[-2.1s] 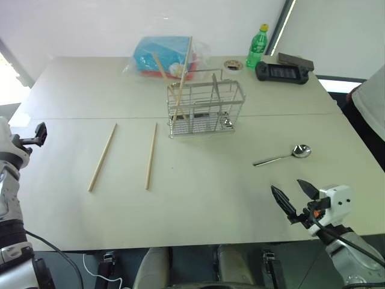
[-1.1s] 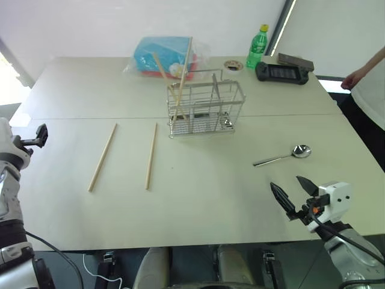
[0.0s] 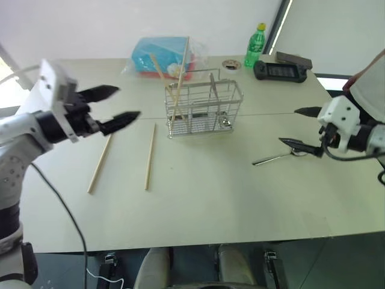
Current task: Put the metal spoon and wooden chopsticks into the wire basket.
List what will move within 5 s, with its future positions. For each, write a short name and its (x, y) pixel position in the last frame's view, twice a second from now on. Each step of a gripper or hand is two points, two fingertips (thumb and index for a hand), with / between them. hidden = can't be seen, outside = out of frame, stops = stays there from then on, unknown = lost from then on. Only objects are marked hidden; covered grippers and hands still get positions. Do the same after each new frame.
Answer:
metal spoon: (283, 156) (283, 156) (280, 153) (280, 153) (271, 143) (240, 91) (217, 62) (214, 102) (215, 102) (220, 102) (220, 102)
left gripper: (120, 89)/(141, 113) (163, 98)/(177, 131) (173, 122)/(181, 155) (176, 121)/(183, 154) (173, 113)/(181, 144) (160, 87)/(173, 117) (152, 67)/(168, 98) (136, 65)/(156, 92) (87, 85)/(110, 97) (99, 131)/(104, 130) (112, 134)/(119, 133)
right gripper: (279, 138)/(294, 111) (286, 154)/(286, 128) (285, 163)/(282, 140) (276, 159)/(275, 145) (268, 145)/(269, 142) (238, 96)/(239, 93) (214, 66)/(215, 63) (212, 74)/(226, 59) (230, 83)/(240, 54) (220, 147)/(224, 121) (219, 146)/(227, 123)
human hand: (348, 91)/(343, 89) (350, 90)/(346, 89) (345, 89)/(340, 87) (347, 89)/(343, 87) (346, 89)/(342, 87) outside (345, 90)/(341, 89) (346, 90)/(342, 89) outside (373, 103)/(363, 99) (375, 105)/(365, 100)

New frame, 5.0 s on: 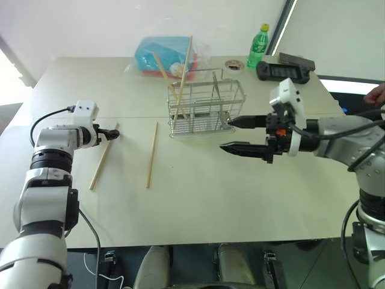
wooden chopstick: (104, 157) (94, 139) (97, 64) (165, 46) (178, 63) (191, 79) (196, 86) (195, 85) (194, 85) (193, 84) (198, 84)
wooden chopstick: (152, 155) (153, 155) (154, 155) (154, 155) (154, 155) (154, 155) (153, 155) (152, 155) (151, 155) (152, 115) (168, 12)
left gripper: (112, 134)/(119, 133) (101, 114)/(105, 115) (90, 35)/(94, 35) (156, 0)/(161, 0) (142, 20)/(147, 21) (128, 40)/(133, 41) (134, 85)/(139, 86) (143, 104)/(148, 105) (153, 124)/(157, 125) (154, 94)/(158, 95) (161, 0)/(166, 0)
right gripper: (219, 146)/(227, 123) (222, 153)/(229, 129) (222, 154)/(230, 130) (220, 152)/(231, 129) (220, 149)/(232, 128) (221, 147)/(233, 126) (221, 147)/(234, 128) (223, 149)/(236, 130) (225, 152)/(237, 133) (224, 153)/(236, 133) (223, 152)/(235, 131)
human hand: (375, 105)/(365, 100) (375, 108)/(364, 103) (380, 111)/(370, 107) (375, 112)/(363, 106) (377, 112)/(365, 106) (379, 111)/(367, 107) (378, 111)/(366, 107) (375, 112)/(363, 107) (373, 112)/(361, 108) (371, 112)/(359, 107) (377, 116)/(365, 111)

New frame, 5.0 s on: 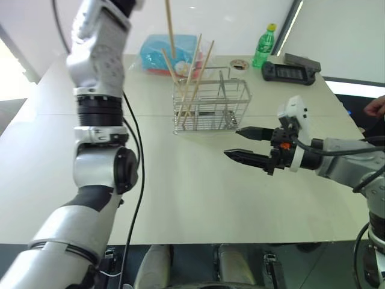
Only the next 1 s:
metal spoon: (226, 101) (222, 101) (214, 99)
wooden chopstick: (198, 84) (193, 84) (184, 85)
wooden chopstick: (168, 12) (185, 52) (171, 85)
left gripper: (161, 0)/(166, 0) (173, 10)/(183, 18) (137, 35)/(158, 62)
right gripper: (223, 152)/(235, 131) (231, 143)/(246, 125) (248, 123)/(265, 107)
human hand: (377, 116)/(365, 111) (371, 112)/(359, 107) (363, 104)/(351, 101)

